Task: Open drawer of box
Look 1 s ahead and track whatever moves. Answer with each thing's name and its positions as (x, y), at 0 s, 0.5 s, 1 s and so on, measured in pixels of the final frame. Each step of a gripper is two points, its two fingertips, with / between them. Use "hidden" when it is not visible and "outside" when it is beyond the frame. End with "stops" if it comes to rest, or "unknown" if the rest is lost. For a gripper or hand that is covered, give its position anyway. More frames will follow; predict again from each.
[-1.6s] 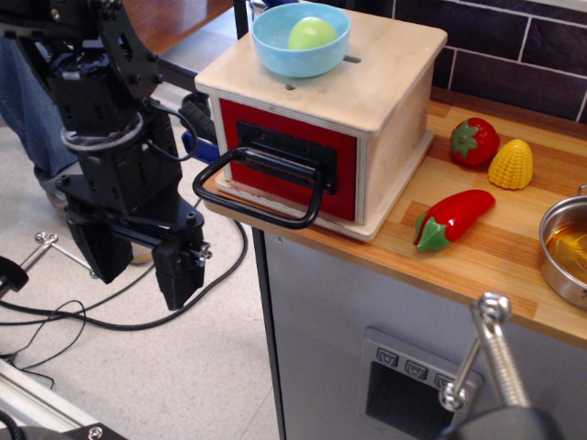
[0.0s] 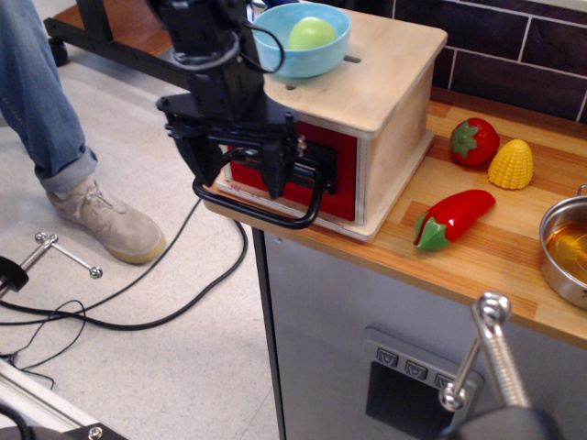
red drawer with black handle: (283, 167) (283, 167) (276, 177)
black robot gripper: (207, 184)/(275, 198) (222, 190)/(288, 204) (214, 214)/(280, 231)

